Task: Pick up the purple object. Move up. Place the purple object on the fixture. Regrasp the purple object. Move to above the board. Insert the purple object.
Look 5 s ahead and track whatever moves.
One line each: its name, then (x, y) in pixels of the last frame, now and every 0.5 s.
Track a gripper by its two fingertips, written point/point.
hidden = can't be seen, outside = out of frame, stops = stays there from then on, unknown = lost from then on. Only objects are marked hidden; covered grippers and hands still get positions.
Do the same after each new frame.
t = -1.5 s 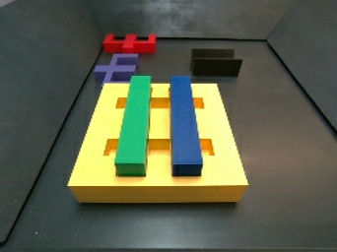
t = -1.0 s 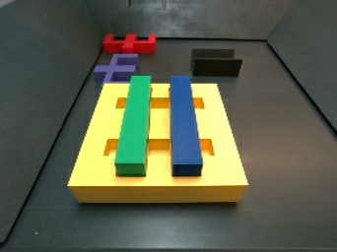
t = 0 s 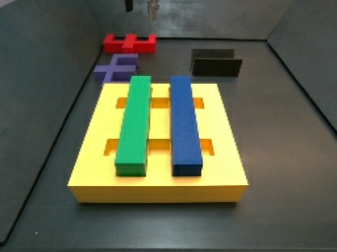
robot gripper: (129, 12)/(153, 21) (124, 22)/(138, 34) (119, 33)/(123, 48) (113, 44)/(109, 61) (106, 53)/(100, 72) (102, 60)/(95, 79) (103, 63)/(96, 82) (104, 66)/(98, 83) (101, 70)/(99, 78) (99, 70)/(96, 78) (100, 67)/(98, 75)

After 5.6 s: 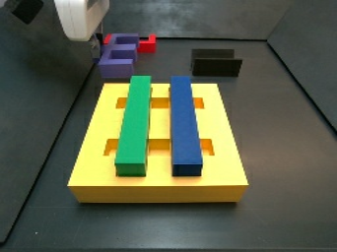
purple three-pronged block: (117, 54) (127, 49) (140, 45) (151, 43) (161, 41) (171, 40) (176, 36) (181, 32) (190, 27) (199, 24) (208, 29)
robot gripper: (98, 49)/(96, 58) (108, 45)/(107, 53) (119, 42)/(121, 51) (130, 40)/(136, 49) (140, 39)/(150, 47) (150, 37)/(163, 45) (159, 33)/(175, 37) (167, 28)/(186, 28) (180, 20)/(198, 21) (191, 15)/(210, 15) (201, 22)/(220, 22)

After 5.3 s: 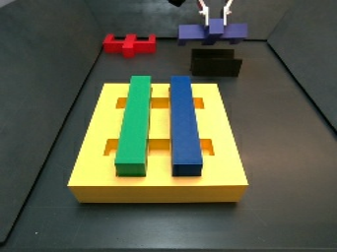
purple three-pronged block: (213, 33) (216, 44) (216, 52) stops
robot gripper: (207, 26)/(225, 26) (211, 38)/(228, 37) (211, 46)/(227, 45) (204, 46)/(233, 44) (197, 45)/(235, 44) (196, 46)/(233, 45) (202, 42)/(237, 40) (204, 41)/(239, 38) (204, 41)/(239, 39) (203, 42)/(238, 41) (202, 46)/(238, 44)

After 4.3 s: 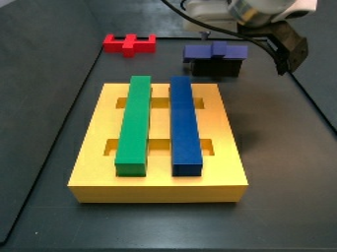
purple three-pronged block: (215, 54) (215, 54) (215, 54) (215, 54) (215, 54) (215, 54) (215, 54) (215, 54) (224, 14) hidden hidden
robot gripper: (203, 41)/(239, 39) (203, 44)/(238, 43) (202, 48)/(237, 47) (203, 50)/(236, 49) (208, 50)/(229, 49) (210, 50)/(227, 49) (210, 50)/(227, 49) (210, 48)/(227, 48) outside outside outside

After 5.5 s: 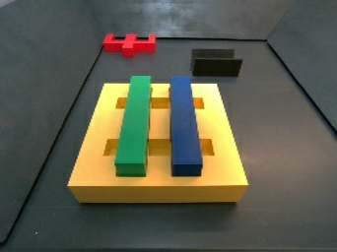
purple three-pronged block: hidden (157, 3) (157, 22) (160, 57) (165, 94) (162, 106) (161, 105) (159, 111) (161, 117) (162, 121) (160, 122)
robot gripper: outside outside (137, 14)/(180, 14) (141, 41)/(182, 40) (148, 85)/(185, 83) (146, 98)/(181, 97) (144, 98)/(179, 96) (143, 103)/(177, 102) (145, 111)/(178, 109) (146, 114)/(179, 113) (145, 116)/(177, 114)

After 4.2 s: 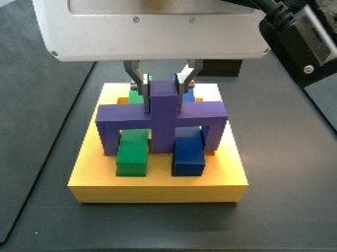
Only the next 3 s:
purple three-pronged block: (162, 119) (161, 121) (160, 123) (160, 124) (161, 123) (157, 127) (157, 134)
robot gripper: (147, 113)/(180, 112) (146, 115)/(178, 113) (144, 116)/(177, 115) (144, 117)/(176, 116) (145, 116)/(177, 115) (141, 121)/(172, 120) (142, 128)/(172, 128)

